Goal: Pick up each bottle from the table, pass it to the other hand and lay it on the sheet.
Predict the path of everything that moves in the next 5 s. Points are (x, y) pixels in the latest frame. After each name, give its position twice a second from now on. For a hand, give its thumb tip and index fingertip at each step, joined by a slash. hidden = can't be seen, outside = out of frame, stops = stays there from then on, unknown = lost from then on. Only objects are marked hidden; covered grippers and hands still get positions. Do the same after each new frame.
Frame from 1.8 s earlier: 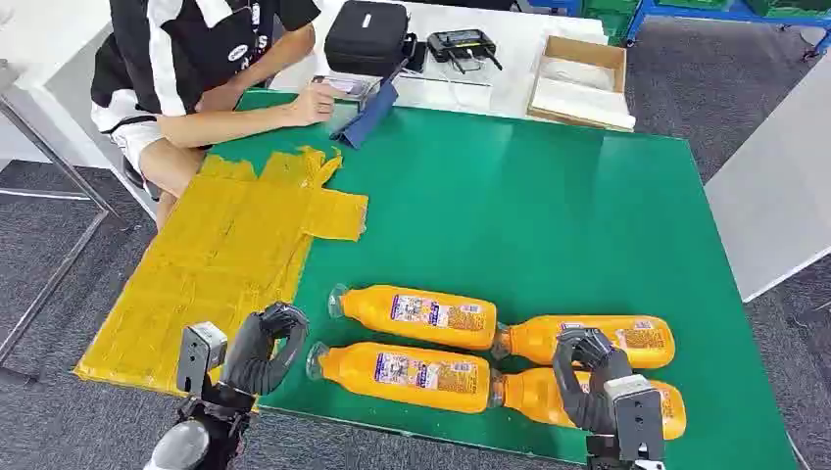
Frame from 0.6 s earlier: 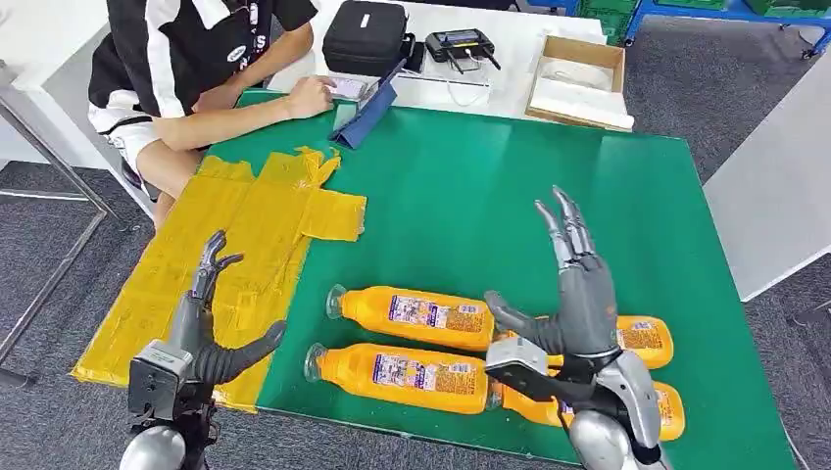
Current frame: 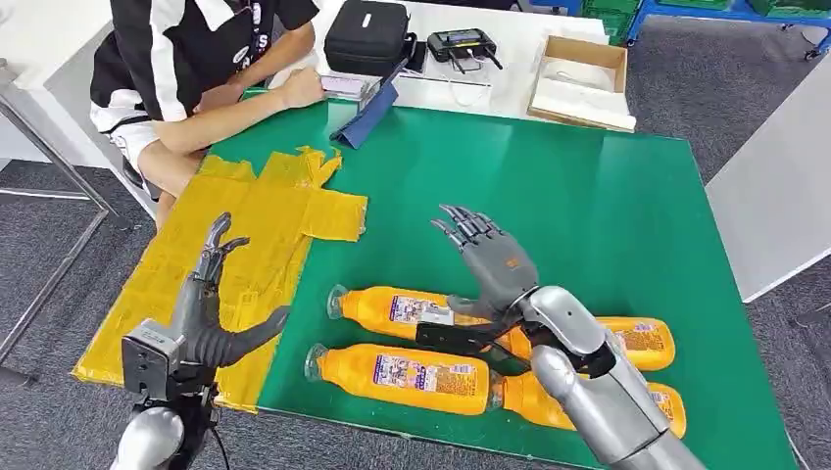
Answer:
orange detergent bottle: (414, 316) (414, 316) (414, 316) (414, 314) (414, 313) (415, 309) (417, 298) (439, 271) (542, 190) (478, 223) (407, 247)
left robot hand: (288, 308)/(249, 240) (288, 301)/(251, 231) (297, 295)/(261, 226) (300, 295)/(264, 226) (303, 295)/(267, 226) (305, 295)/(268, 226) (305, 295)/(267, 227) (306, 299)/(269, 231) (317, 310)/(287, 245) (326, 312)/(310, 239) (325, 310)/(312, 232)
right robot hand: (449, 300)/(432, 222) (438, 316)/(414, 238) (428, 330)/(388, 253) (426, 333)/(391, 263) (424, 335)/(393, 274) (423, 335)/(397, 280) (425, 326)/(408, 274) (437, 303)/(439, 253) (503, 232)/(577, 193) (460, 265)/(505, 214) (416, 290)/(430, 225)
human hand on the left: (316, 77)/(323, 88) (321, 78)/(331, 81) (325, 81)/(344, 84) (323, 80)/(338, 86) (321, 79)/(332, 87) (321, 79)/(329, 88) (325, 82)/(336, 89) (324, 81)/(334, 92) (326, 82)/(344, 87) (325, 82)/(338, 86) (325, 82)/(336, 89)

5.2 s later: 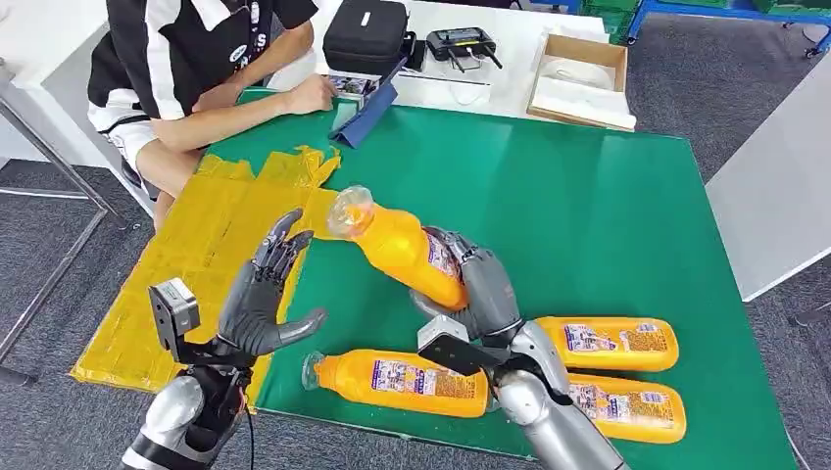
orange detergent bottle: (404, 249) (371, 260) (356, 253) (349, 256) (341, 260) (340, 254) (338, 249) (270, 218) (264, 214) (240, 258) (243, 266)
left robot hand: (325, 310)/(312, 232) (323, 309)/(309, 230) (356, 323)/(338, 210) (367, 306)/(351, 208) (379, 288)/(365, 205) (382, 281)/(365, 212) (386, 274)/(365, 218) (319, 230)/(288, 179) (270, 247)/(266, 177) (264, 283)/(277, 232) (264, 288)/(278, 236)
right robot hand: (413, 292)/(426, 230) (387, 304)/(392, 236) (374, 302)/(379, 231) (369, 306)/(373, 233) (365, 309)/(366, 235) (364, 307)/(364, 228) (362, 305)/(361, 221) (377, 300)/(405, 203) (453, 288)/(525, 191) (525, 316)/(543, 223) (560, 309)/(574, 218)
human hand on the left: (325, 82)/(336, 90) (325, 83)/(338, 90) (325, 83)/(339, 91) (325, 83)/(342, 90) (326, 83)/(345, 90) (327, 83)/(345, 87) (327, 83)/(345, 84) (330, 83)/(345, 88) (328, 84)/(344, 91) (326, 82)/(340, 79) (328, 83)/(351, 81)

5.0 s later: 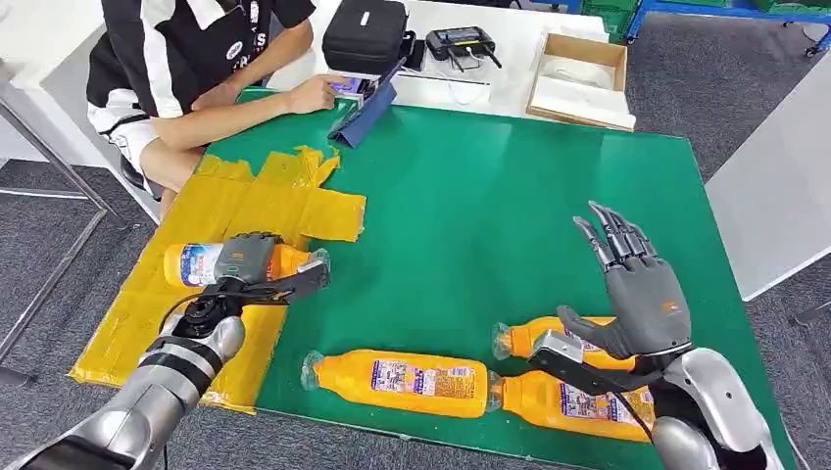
orange detergent bottle: (243, 266) (260, 265) (270, 264) (270, 264) (270, 264) (270, 264) (362, 123) (417, 96) stops
orange detergent bottle: (590, 343) (590, 343) (590, 343) (590, 343) (590, 343) (590, 343) (590, 343) (590, 343) (586, 330) (584, 319) (585, 320)
left robot hand: (264, 288)/(278, 236) (293, 279)/(285, 215) (310, 271)/(289, 209) (294, 273)/(276, 210) (289, 274)/(272, 208) (288, 274)/(271, 208) (288, 274)/(271, 208) (288, 274)/(271, 208) (278, 270)/(257, 200) stops
right robot hand: (560, 309)/(574, 218) (571, 321)/(573, 233) (573, 336)/(568, 252) (576, 352)/(563, 268) (577, 354)/(562, 273) (576, 354)/(562, 274) (576, 354)/(562, 274) (576, 354)/(562, 274) (585, 360)/(579, 290) (590, 353)/(574, 291) (590, 352)/(574, 292)
human hand on the left: (328, 83)/(351, 81) (328, 83)/(349, 81) (328, 83)/(350, 81) (328, 83)/(347, 82) (312, 81)/(323, 87) (221, 231)/(186, 257) (341, 118)/(377, 156) (405, 110)/(436, 119) (387, 98)/(412, 105) (349, 80)/(362, 85) (324, 83)/(334, 91)
human hand on the right: (195, 103)/(201, 118) (195, 103)/(201, 118) (195, 103)/(201, 118) (195, 103)/(201, 118) (195, 103)/(201, 119) (218, 119)/(208, 129) (216, 112)/(206, 122) (221, 122)/(212, 131) (221, 121)/(212, 131) (218, 117)/(211, 130) (214, 109)/(212, 124)

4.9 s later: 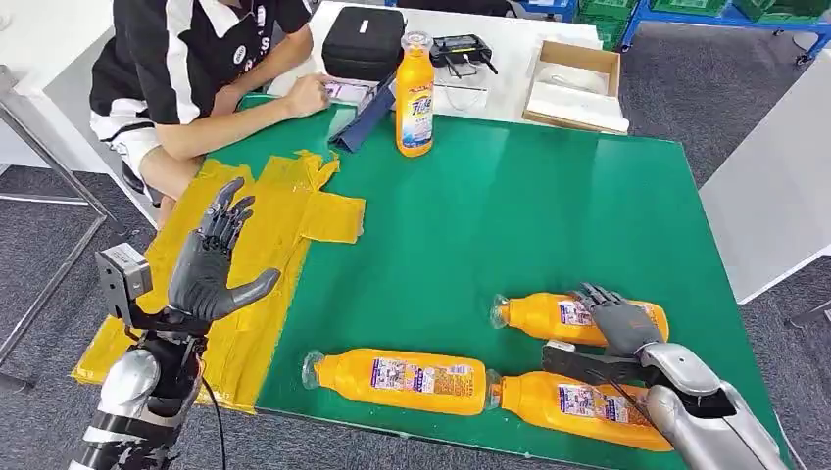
orange detergent bottle: (584, 319) (586, 322) (561, 285) (601, 219) (481, 215) (400, 243) (390, 237) (385, 236) (363, 226) (276, 196) (259, 228)
left robot hand: (278, 273)/(253, 199) (278, 270)/(252, 197) (279, 280)/(255, 206) (308, 293)/(293, 211) (378, 301)/(371, 206) (430, 291)/(412, 188) (436, 265)/(408, 195) (433, 261)/(414, 205) (407, 251)/(388, 195) (305, 224)/(289, 164) (289, 254)/(293, 203)
right robot hand: (590, 352)/(573, 291) (593, 351)/(579, 296) (562, 319)/(563, 259) (569, 257)/(628, 223) (469, 259)/(511, 210) (405, 288)/(430, 216) (404, 288)/(423, 218) (401, 288)/(420, 221) (409, 288)/(430, 217) (446, 292)/(475, 204) (457, 313)/(470, 223)
human hand on the left: (323, 82)/(331, 91) (328, 87)/(345, 91) (326, 85)/(343, 85) (325, 83)/(339, 83) (323, 82)/(333, 89) (322, 82)/(334, 86) (324, 82)/(339, 84) (327, 82)/(348, 82) (324, 82)/(334, 85) stops

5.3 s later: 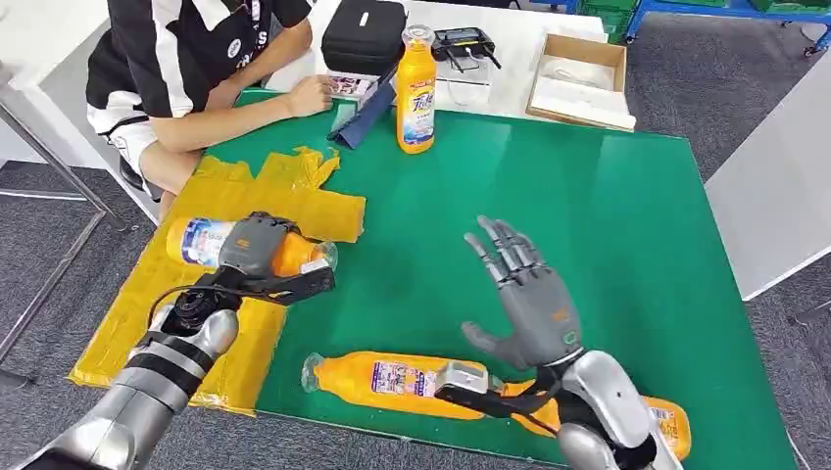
orange detergent bottle: (249, 248) (292, 266) (301, 278) (302, 278) (303, 277) (303, 277) (303, 277) (303, 277) (302, 278) (297, 286) (293, 280)
orange detergent bottle: (399, 382) (399, 382) (399, 382) (400, 381) (401, 380) (404, 367) (421, 340) (459, 294) (498, 233) (490, 227) (444, 226)
orange detergent bottle: (593, 418) (593, 418) (593, 418) (594, 418) (596, 417) (596, 417) (604, 419) (612, 421) stops
left robot hand: (279, 273)/(296, 226) (332, 280)/(338, 240) (361, 282)/(352, 210) (349, 253)/(331, 187) (332, 225)/(304, 170) (290, 200)/(267, 152) (293, 211)/(258, 155) (309, 230)/(278, 169) (344, 269)/(325, 195) (400, 319)/(401, 227) (407, 292)/(395, 209)
right robot hand: (464, 326)/(466, 235) (409, 391)/(377, 310) (396, 414)/(360, 335) (400, 416)/(365, 340) (406, 417)/(374, 343) (417, 405)/(390, 334) (433, 378)/(417, 314) (461, 338)/(469, 275) (488, 287)/(530, 224) (473, 286)/(517, 225) (442, 279)/(472, 213)
human hand on the left: (323, 82)/(332, 86) (326, 81)/(338, 82) (326, 81)/(339, 81) (325, 81)/(337, 83) (325, 81)/(334, 87) (323, 82)/(332, 88) (324, 82)/(335, 89) (326, 81)/(341, 85) (320, 106)/(331, 112) (288, 234)/(257, 264) (309, 248)/(286, 284)
human hand on the right: (209, 104)/(206, 119) (209, 104)/(206, 119) (209, 104)/(206, 119) (209, 104)/(206, 119) (209, 104)/(206, 119) (209, 104)/(206, 119) (209, 104)/(206, 119) (209, 104)/(206, 119) (211, 107)/(207, 122) (221, 122)/(210, 132) (222, 121)/(211, 132)

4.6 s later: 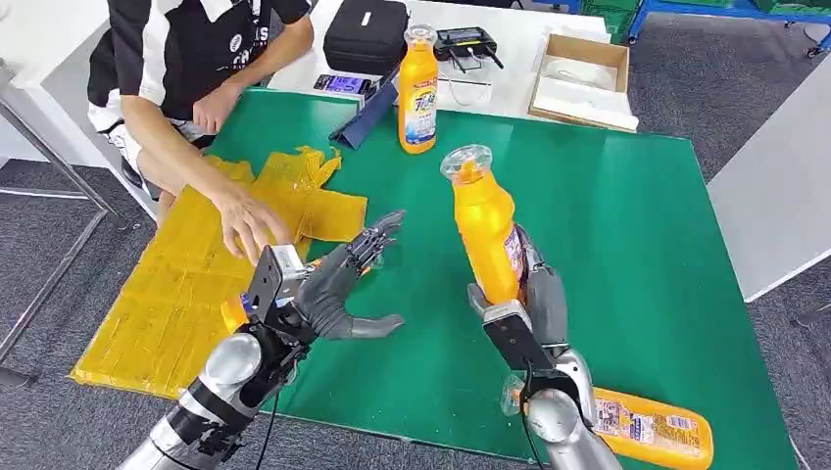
orange detergent bottle: (297, 287) (292, 278) (401, 130) stops
orange detergent bottle: (487, 229) (434, 226) (388, 252) (330, 224) (271, 196) (249, 197) (276, 236) (280, 253) (284, 257) (283, 258) (286, 239)
left robot hand: (403, 318)/(401, 226) (408, 286)/(393, 205) (427, 275)/(419, 208) (377, 239)/(359, 184) (326, 203)/(300, 160) (296, 208)/(280, 168) (296, 262)/(311, 218) (303, 273)/(311, 230) (326, 272)/(310, 214) (301, 263)/(270, 205) (295, 266)/(266, 204)
right robot hand: (470, 286)/(514, 226) (435, 278)/(461, 210) (408, 301)/(421, 231) (427, 293)/(459, 219) (446, 284)/(498, 207) (469, 287)/(527, 204) (493, 310)/(537, 219) (498, 346)/(522, 258) (521, 392)/(519, 315) (559, 412)/(575, 327) (562, 417)/(572, 331)
human hand on the left: (287, 236)/(258, 265) (314, 251)/(293, 288) (380, 123)/(422, 144) (357, 107)/(387, 122) (334, 91)/(351, 99) (320, 81)/(329, 85) (320, 80)/(329, 85) (324, 86)/(340, 89) (328, 88)/(350, 92) (315, 95)/(334, 96) (277, 133)/(296, 150)
human hand on the right: (221, 122)/(210, 132) (222, 121)/(212, 132) (223, 106)/(214, 122) (220, 106)/(213, 122) (216, 106)/(211, 122) (214, 106)/(210, 122) (213, 107)/(210, 122) (216, 108)/(212, 123) (216, 108)/(212, 123) (214, 110)/(209, 124) (219, 124)/(209, 133)

